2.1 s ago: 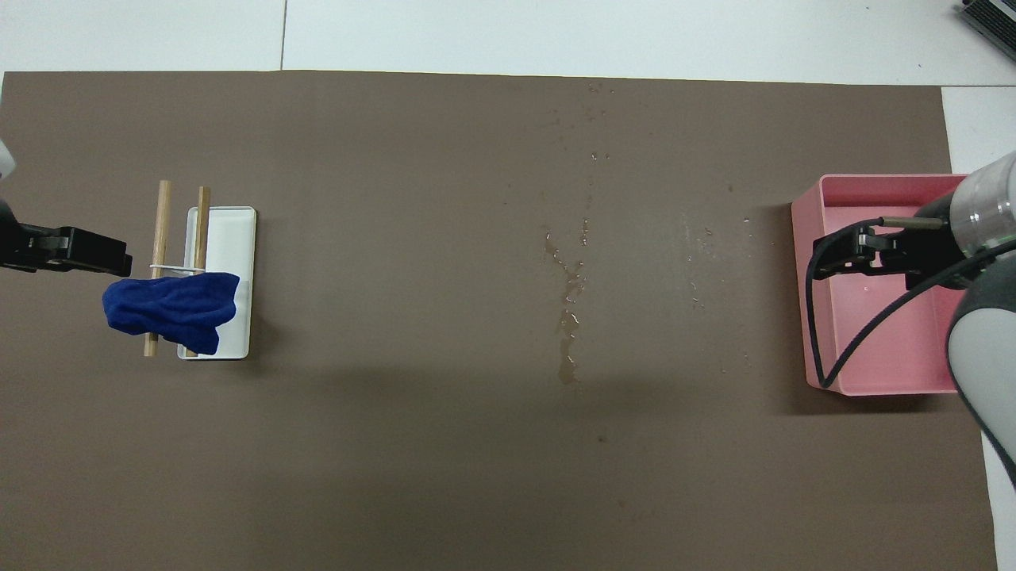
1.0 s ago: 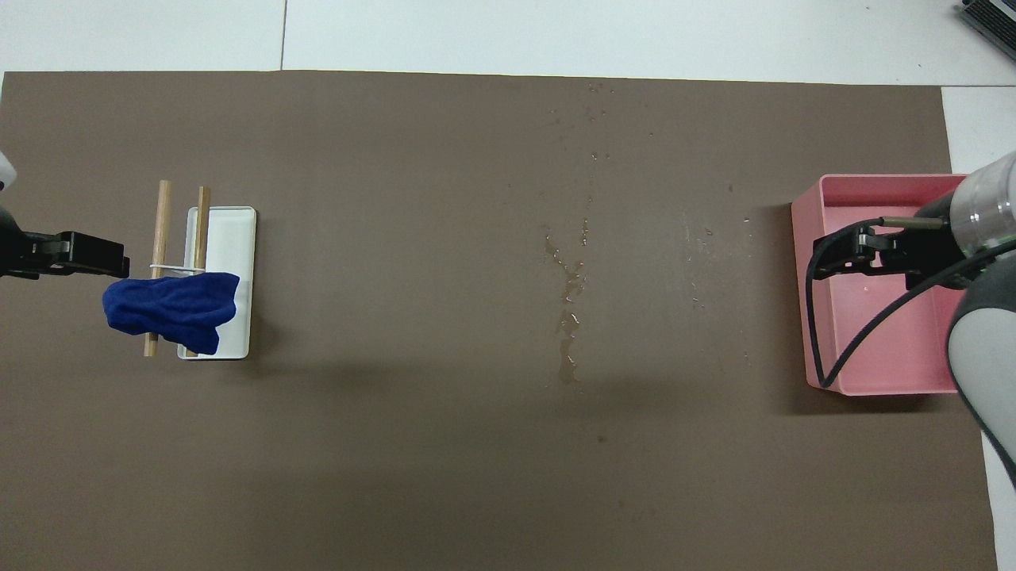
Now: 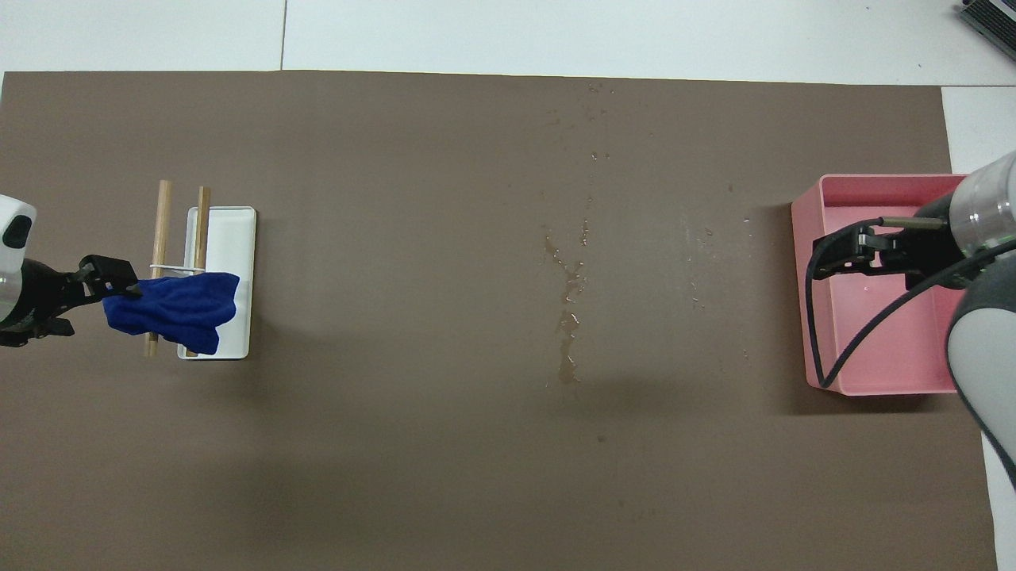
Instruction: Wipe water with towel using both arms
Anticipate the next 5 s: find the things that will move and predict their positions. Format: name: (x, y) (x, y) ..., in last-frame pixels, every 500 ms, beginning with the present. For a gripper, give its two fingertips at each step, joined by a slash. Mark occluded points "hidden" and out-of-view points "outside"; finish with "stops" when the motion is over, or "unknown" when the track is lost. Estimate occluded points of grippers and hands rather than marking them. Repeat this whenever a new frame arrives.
blue towel: (173, 309) (173, 309) (174, 309) (185, 307) (256, 294) (404, 300) (494, 277) (499, 269) (496, 262) (527, 257) (595, 178)
robot's left gripper: (130, 289)/(65, 325) (134, 287)/(74, 330) (139, 290)/(105, 320) (140, 296)/(125, 309) (213, 268)/(207, 286) (390, 281)/(390, 301) (467, 267)/(473, 287) (467, 247)/(475, 268) (462, 234)/(478, 278) (403, 221)/(435, 306) (304, 243)/(307, 329)
robot's right gripper: (906, 280)/(820, 270) (907, 282)/(820, 272) (881, 284)/(799, 258) (791, 284)/(737, 223) (650, 268)/(639, 180) (538, 268)/(545, 181) (511, 310)/(514, 228) (513, 299)/(514, 253) (516, 275)/(517, 257) (552, 256)/(551, 239) (617, 169)/(615, 155)

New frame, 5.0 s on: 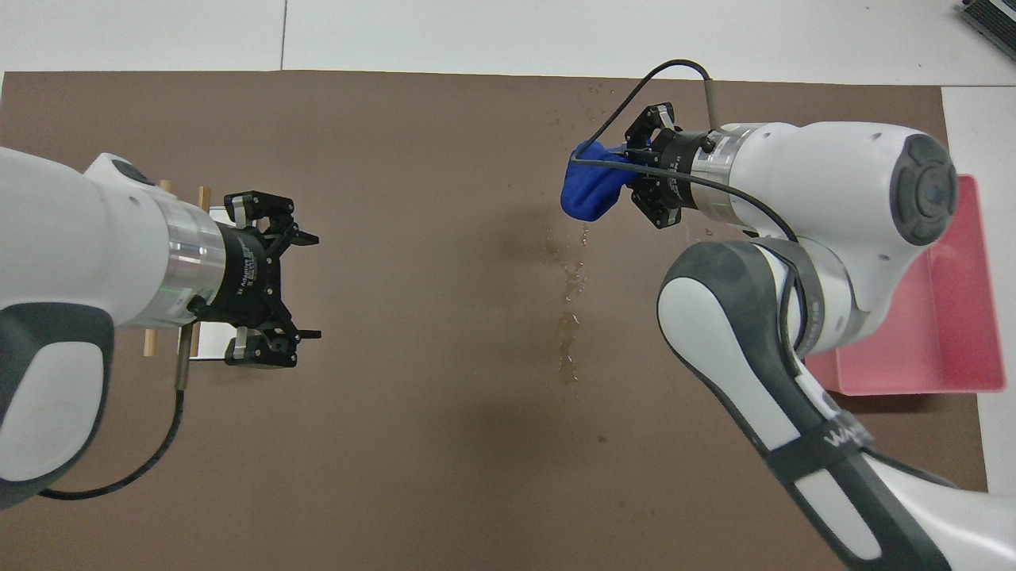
blue towel: (595, 181) (592, 152) (584, 158) (574, 181) (555, 229) (552, 287) (552, 359) (557, 379) (603, 301) (667, 212) (795, 217)
robot's left gripper: (311, 242)/(315, 328) (190, 232)/(178, 317) (75, 210)/(76, 297) (76, 197)/(60, 283) (85, 244)/(15, 295) (61, 279)/outside (73, 286)/outside (72, 287)/outside (88, 276)/outside (86, 276)/outside (97, 276)/(1, 274)
robot's right gripper: (617, 173)/(616, 159) (619, 135)/(616, 123) (597, 153)/(594, 143) (593, 192)/(590, 182) (568, 238)/(563, 228) (566, 300)/(561, 291) (565, 374)/(558, 366) (573, 379)/(564, 373) (616, 302)/(607, 297) (676, 198)/(667, 193) (793, 206)/(783, 200)

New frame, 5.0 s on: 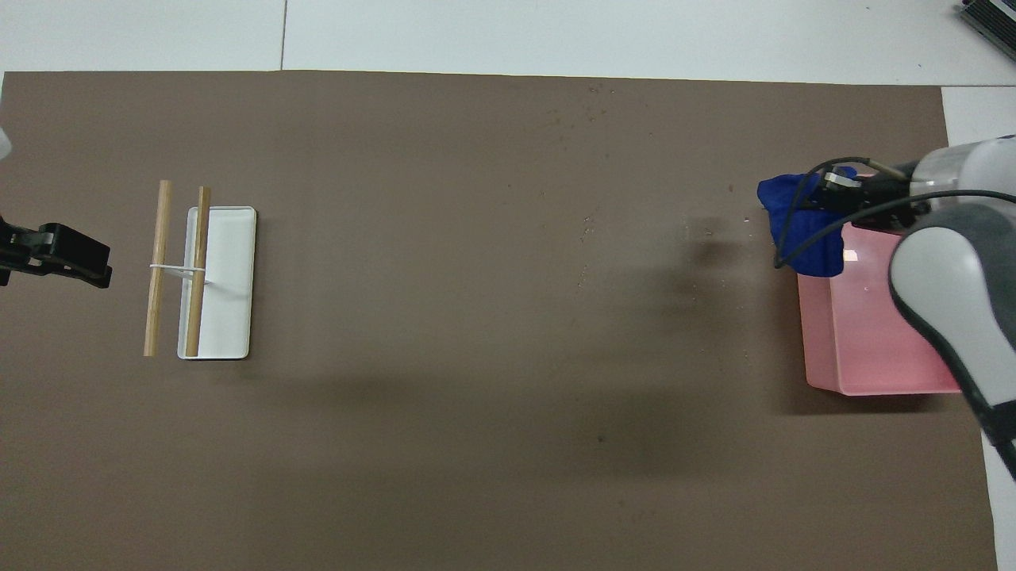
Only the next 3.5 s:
blue towel: (808, 219) (903, 259) (911, 333) (894, 344) (884, 344) stops
robot's left gripper: (97, 276)/(1, 274) (100, 276)/(4, 274) (97, 269)/outside (87, 235)/outside (53, 255)/outside (60, 263)/outside (63, 265)/outside (78, 261)/outside
robot's right gripper: (809, 209)/(798, 204) (917, 257)/(905, 253) (917, 323)/(904, 320) (918, 334)/(889, 327) (939, 296)/(870, 287) (892, 271)/(813, 261) (931, 257)/(844, 244) (931, 271)/(843, 258)

